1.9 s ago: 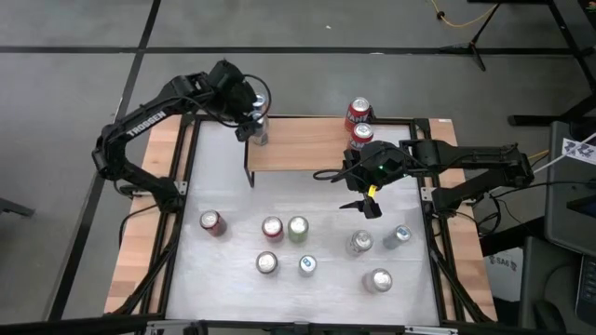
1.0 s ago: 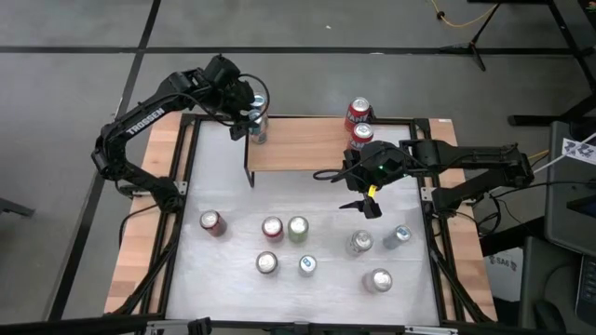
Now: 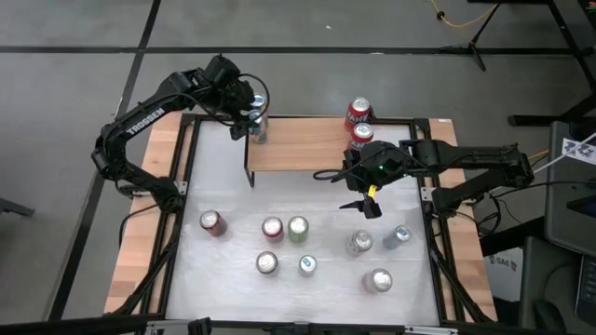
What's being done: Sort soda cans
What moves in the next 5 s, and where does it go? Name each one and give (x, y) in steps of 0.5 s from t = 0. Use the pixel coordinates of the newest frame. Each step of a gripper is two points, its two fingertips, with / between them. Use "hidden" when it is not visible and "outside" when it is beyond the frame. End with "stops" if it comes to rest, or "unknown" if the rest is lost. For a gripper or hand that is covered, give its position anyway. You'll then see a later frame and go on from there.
robot's left gripper: (254, 112)/(257, 124) (253, 110)/(257, 126) (248, 108)/(252, 126) (245, 150)/(245, 167) (263, 174)/(262, 195) (275, 199)/(272, 221) (278, 201)/(274, 222) (278, 201)/(274, 222) (278, 201)/(274, 223) (277, 208)/(272, 230) (276, 209)/(271, 231)
robot's right gripper: (339, 208)/(332, 184) (339, 208)/(332, 184) (339, 208)/(332, 184) (342, 217)/(333, 194) (341, 248)/(332, 223) (327, 277)/(316, 252) (317, 278)/(305, 255) (313, 276)/(302, 254) (312, 282)/(299, 261) stops

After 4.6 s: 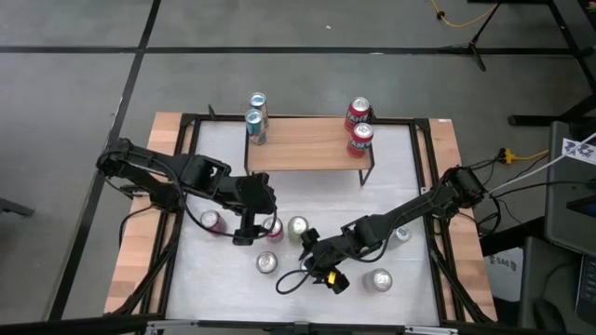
slim blue and silver can: (307, 266) (307, 266) hidden (296, 229) (299, 158) (309, 133) hidden hidden hidden hidden (308, 142)
robot's left gripper: (276, 209)/(271, 231) (276, 209)/(271, 231) (268, 190)/(265, 213) (245, 151)/(250, 175) (239, 133)/(247, 156) (250, 135)/(259, 157) (261, 138)/(269, 160) stops
robot's right gripper: (313, 282)/(300, 261) (312, 279)/(303, 264) (311, 273)/(304, 258) (290, 236)/(290, 218) (289, 144)/(300, 132) (306, 134)/(318, 125) (305, 141)/(316, 132) (303, 142)/(313, 132) (302, 142)/(313, 133) (299, 146)/(316, 131) (302, 145)/(319, 130)

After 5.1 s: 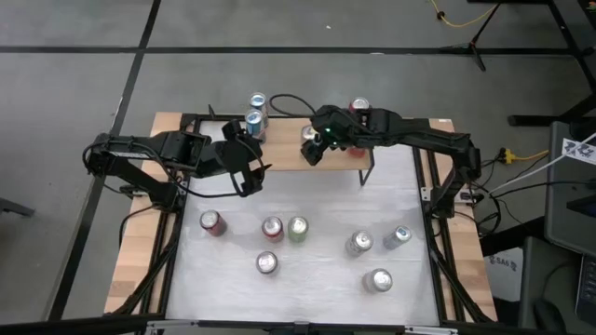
robot's left gripper: (263, 142)/(271, 163) (270, 148)/(278, 169) (292, 153)/(297, 165) (297, 142)/(300, 148) (299, 141)/(302, 145) (299, 141)/(302, 145) (297, 137)/(300, 141) (293, 135)/(296, 139) (280, 137)/(283, 142) (244, 144)/(246, 149) (232, 163)/(234, 168)
robot's right gripper: (303, 144)/(320, 129) (315, 148)/(330, 129) (328, 156)/(334, 132) (323, 156)/(326, 131) (320, 156)/(323, 131) (317, 156)/(320, 133) (316, 162)/(317, 139) (316, 162)/(317, 139) (317, 155)/(320, 131) (315, 152)/(316, 128) (311, 158)/(309, 136)

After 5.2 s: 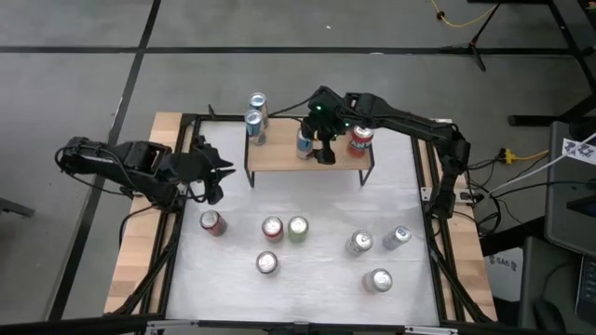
slim blue and silver can: (304, 142) (303, 146) (295, 147) (281, 145) (270, 146) stops
robot's left gripper: (234, 165)/(235, 170) (234, 165)/(236, 170) (234, 165)/(236, 170) (235, 165)/(237, 169) (236, 164)/(238, 169) (236, 164)/(238, 169) (244, 156)/(246, 161) (249, 147)/(251, 151) (255, 150)/(257, 154) stops
robot's right gripper: (307, 157)/(304, 134) (303, 156)/(302, 136) (288, 153)/(290, 140) (275, 145)/(278, 132) (265, 149)/(268, 137) (264, 151)/(267, 139) (264, 153)/(267, 141) (264, 153)/(267, 141) (263, 153)/(266, 140) (262, 155)/(267, 138) (269, 153)/(274, 136)

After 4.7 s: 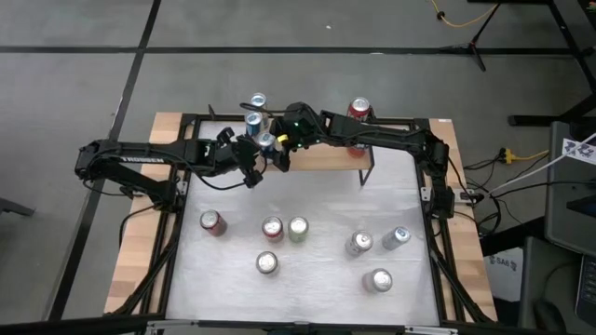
robot's left gripper: (255, 151)/(258, 155) (253, 153)/(256, 157) (259, 157)/(262, 161) (260, 152)/(263, 156) (253, 150)/(256, 154) (255, 153)/(258, 157) (254, 150)/(257, 154) (251, 151)/(254, 155) (241, 156)/(243, 160) (239, 185)/(240, 190) (242, 193)/(242, 198)
robot's right gripper: (262, 154)/(267, 138) (276, 152)/(280, 136) (281, 140)/(288, 122) (275, 147)/(280, 130) (276, 152)/(280, 135) (272, 137)/(278, 120) (269, 143)/(275, 126) (269, 144)/(274, 126) (270, 145)/(275, 128) (293, 156)/(296, 137) (329, 219)/(329, 197)

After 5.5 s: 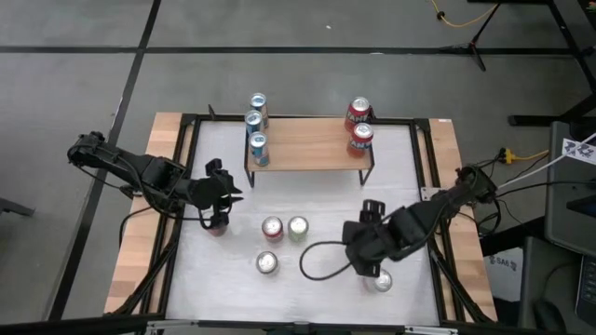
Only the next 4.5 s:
robot's right gripper: (355, 250)/(358, 227) (354, 252)/(357, 230) (311, 247)/(311, 224) (285, 246)/(280, 223) (274, 240)/(269, 220) (272, 238)/(268, 219) (273, 237)/(269, 218) (271, 238)/(267, 219) stops

